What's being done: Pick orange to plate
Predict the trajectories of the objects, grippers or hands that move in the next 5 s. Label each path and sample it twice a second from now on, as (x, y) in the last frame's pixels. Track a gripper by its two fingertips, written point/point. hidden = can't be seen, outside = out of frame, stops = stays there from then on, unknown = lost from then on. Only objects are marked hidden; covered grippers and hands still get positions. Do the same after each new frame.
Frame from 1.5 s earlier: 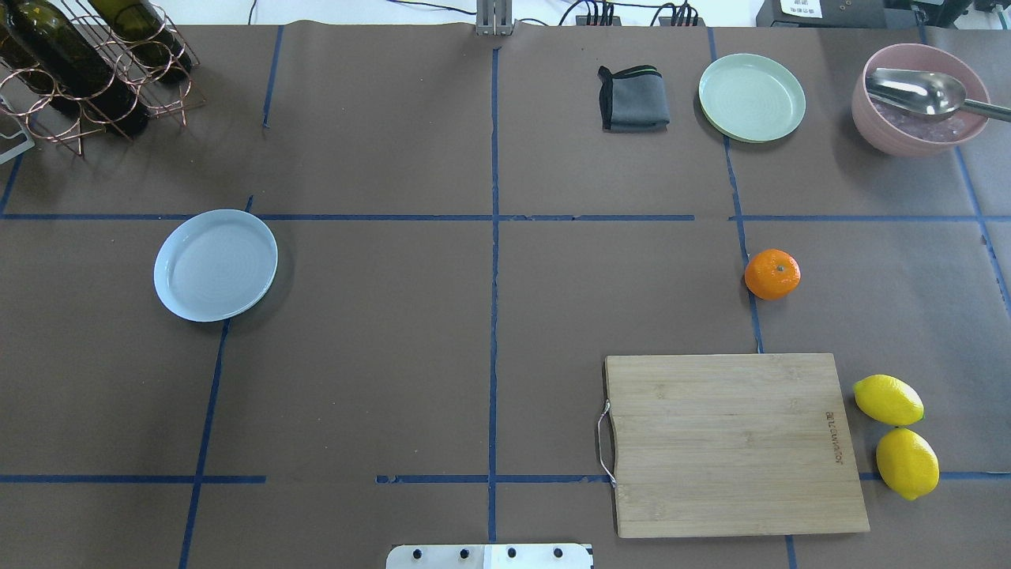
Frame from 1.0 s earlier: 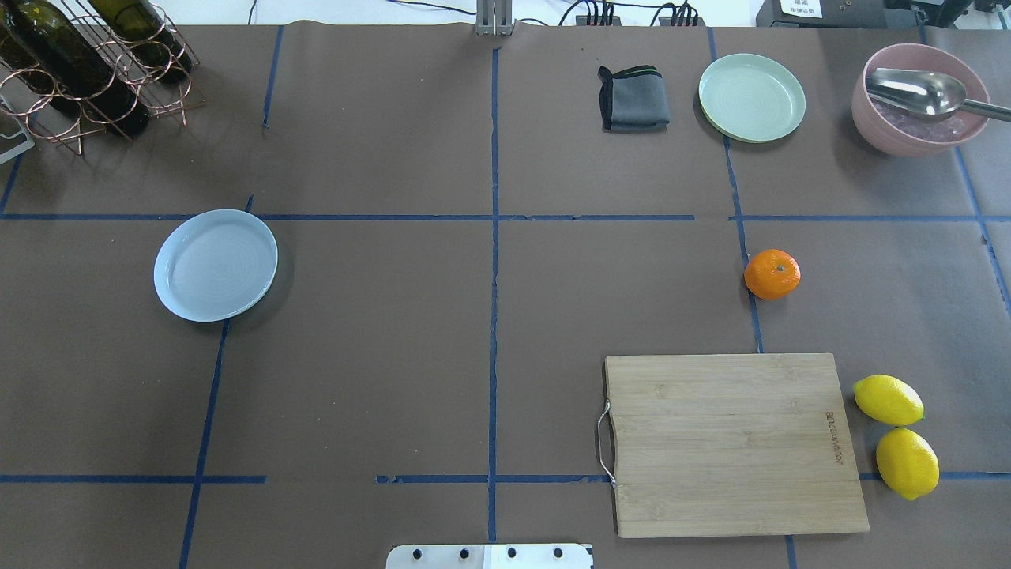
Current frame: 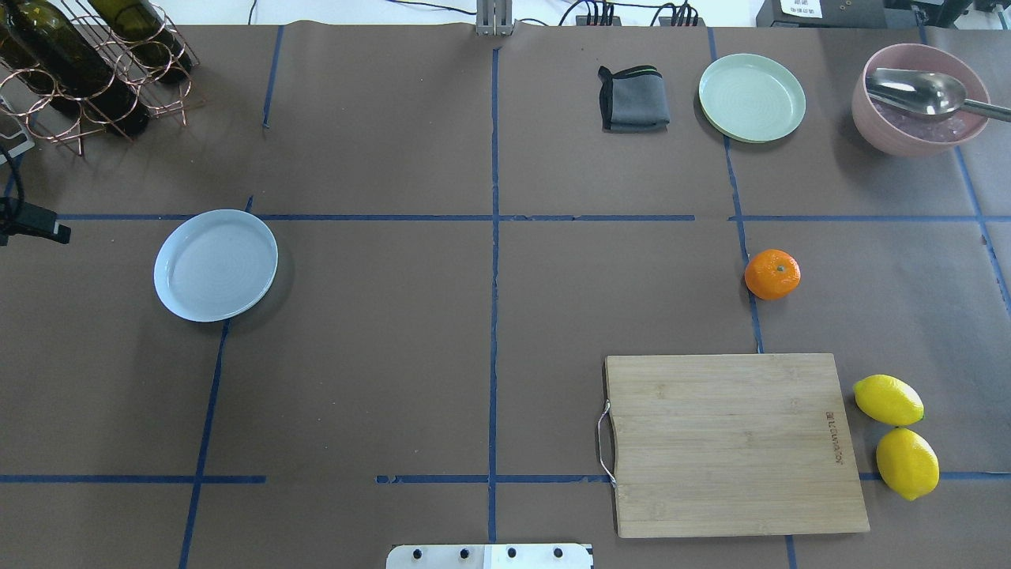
light blue plate: (216, 266) (216, 266) (216, 266) (216, 266) (219, 269) (223, 267) (226, 229) (344, 222) (448, 255) (487, 279) (493, 287)
robot's left gripper: (4, 236)/(62, 236) (81, 256)/(138, 253) (126, 274)/(181, 271) (145, 280)/(191, 277) (160, 280)/(175, 280) (165, 271)/(167, 271) (161, 234)/(163, 233) (272, 211)/(273, 211) (401, 275)/(403, 275) (428, 296)/(429, 295) (431, 302)/(433, 302)
robot's right gripper: outside outside outside outside outside outside outside outside outside (1007, 145)/outside (937, 152)/(996, 158)

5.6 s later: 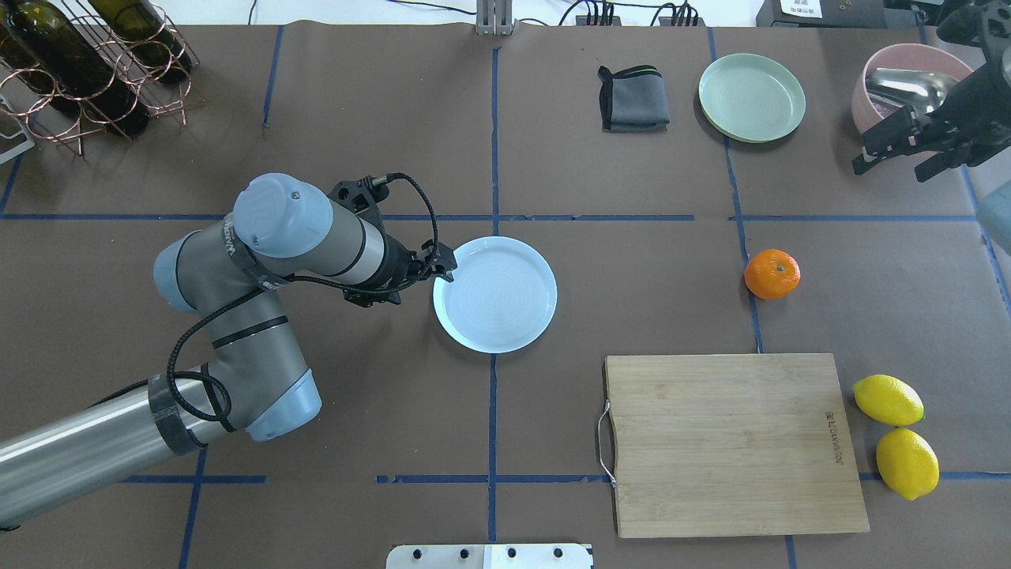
orange: (773, 275) (773, 275) (773, 275) (773, 275) (773, 275) (772, 275) (769, 273) (759, 265) (688, 247) (595, 245) (560, 259)
robot's left gripper: (403, 296)/(445, 279) (357, 260)/(413, 242) (321, 234)/(382, 218) (316, 231)/(377, 216) (316, 231)/(376, 216) (315, 231)/(376, 216) (316, 231)/(377, 216) (315, 232)/(376, 217) (285, 228)/(347, 217) (216, 197)/(283, 195) (149, 174)/(218, 180)
robot's right gripper: (856, 170)/(914, 176) (780, 204)/(839, 205) (752, 243)/(810, 241) (751, 262)/(808, 258) (749, 270)/(805, 265) (745, 275)/(801, 270) (746, 278)/(798, 272) (738, 267)/(783, 263) (670, 241)/(716, 242) (551, 239)/(599, 246) (495, 269)/(541, 273)

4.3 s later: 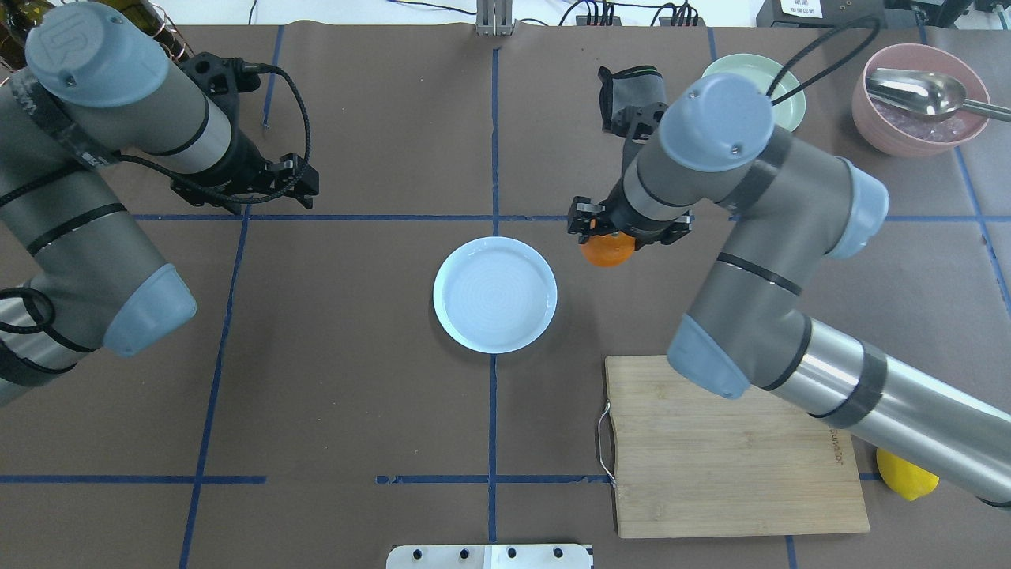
orange: (607, 240) (572, 254) (537, 268) (502, 282) stops
robot's left gripper: (241, 207)/(307, 202) (167, 181)/(235, 185) (135, 172)/(204, 178) (131, 174)/(200, 181) (130, 174)/(199, 180) (111, 164)/(181, 171) outside/(44, 179) outside outside outside outside
robot's right gripper: (585, 238)/(633, 243) (506, 255)/(553, 260) (487, 283)/(533, 285) (479, 281)/(523, 283) (467, 264)/(526, 267) (533, 204)/(599, 210) (700, 166)/(767, 162) (880, 158)/(944, 144) (1000, 173)/outside outside outside

